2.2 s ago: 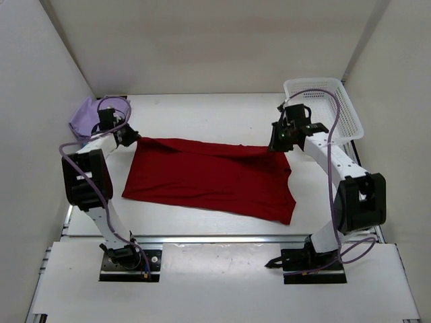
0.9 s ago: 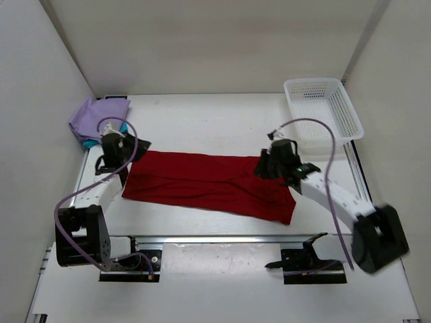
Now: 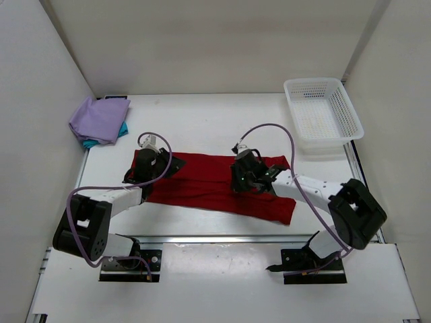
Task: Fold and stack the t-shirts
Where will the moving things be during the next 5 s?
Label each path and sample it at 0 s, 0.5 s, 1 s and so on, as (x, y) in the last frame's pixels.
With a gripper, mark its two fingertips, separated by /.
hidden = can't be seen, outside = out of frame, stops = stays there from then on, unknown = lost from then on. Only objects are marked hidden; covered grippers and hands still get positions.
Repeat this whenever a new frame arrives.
red t-shirt: (213, 184) (213, 185) (213, 185) (206, 177) (191, 160) (189, 157) (188, 156) (189, 154) (190, 151) (190, 151) (203, 159)
robot's left gripper: (184, 163)/(186, 162) (186, 159)/(187, 158) (173, 170)/(173, 169) (180, 158)/(181, 157) (180, 173)/(182, 172) (176, 178)/(179, 176) (192, 177)/(195, 176) (194, 174)/(197, 173) (196, 162)/(199, 160) (178, 153)/(182, 151) (182, 159)/(185, 157)
robot's right gripper: (231, 187)/(233, 187) (246, 178)/(249, 178) (257, 205)/(258, 205) (254, 174)/(255, 174) (214, 122)/(215, 122) (225, 90)/(227, 90) (252, 160)/(253, 160) (244, 153)/(245, 153) (234, 144)/(240, 145) (187, 181)/(195, 182) (218, 184)/(219, 184)

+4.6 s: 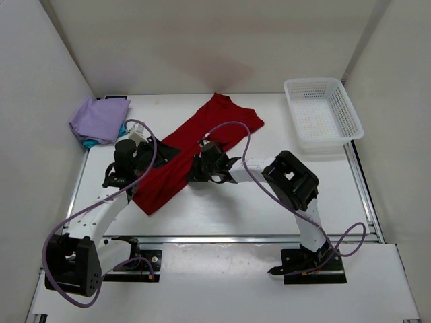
red t-shirt: (191, 151) (219, 166) (226, 168) (228, 168) (226, 166) (226, 155) (226, 145) (226, 145) (224, 145) (220, 144) (220, 144)
robot's left gripper: (177, 152)/(180, 150) (189, 168)/(193, 166) (190, 208)/(200, 209) (203, 224)/(207, 225) (199, 222)/(199, 222) (205, 151)/(205, 151) (198, 155)/(202, 151) (208, 168)/(211, 166) (203, 179)/(206, 178) (201, 181)/(204, 180) (203, 165)/(206, 164)
robot's right gripper: (187, 179)/(190, 179) (241, 182)/(245, 184) (254, 211)/(263, 214) (255, 228)/(258, 229) (254, 220)/(256, 220) (256, 152)/(257, 153) (253, 146)/(257, 148) (231, 157)/(233, 158) (224, 160)/(225, 160) (230, 122)/(231, 122) (234, 167)/(235, 168)

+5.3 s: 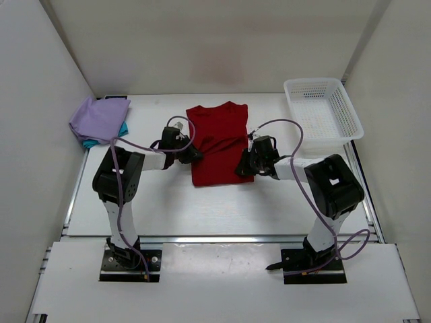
robot's left gripper: (201, 157)/(203, 156) (188, 133)/(192, 130) (191, 186)/(197, 184) (193, 185)/(199, 183) (197, 188)/(197, 188) (188, 206)/(188, 206) (191, 143)/(191, 143) (185, 127)/(188, 123) (208, 135)/(210, 133) (199, 165)/(201, 163) (194, 130)/(196, 128)
robot's right gripper: (235, 172)/(236, 172) (236, 177)/(238, 177) (249, 185)/(254, 186) (249, 186)/(258, 188) (248, 188)/(249, 188) (246, 211)/(248, 211) (248, 138)/(249, 138) (240, 119)/(245, 121) (237, 145)/(238, 146) (245, 166)/(247, 166) (226, 126)/(227, 126)

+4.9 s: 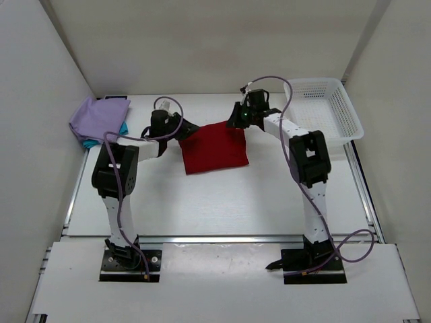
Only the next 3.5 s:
red t-shirt: (213, 147) (215, 149) (216, 149) (221, 145) (187, 108) (142, 105) (131, 115) (122, 124)
robot's left gripper: (196, 130)/(198, 128) (181, 139)/(182, 137) (179, 152)/(190, 144) (203, 152)/(203, 152) (180, 98)/(180, 98) (110, 139)/(113, 122) (115, 151)/(121, 135) (163, 174)/(179, 166)
robot's right gripper: (226, 126)/(227, 126) (231, 135)/(232, 135) (225, 131)/(234, 133) (234, 157)/(242, 159) (241, 168)/(249, 170) (230, 177)/(238, 178) (225, 183)/(240, 184) (227, 193)/(243, 192)

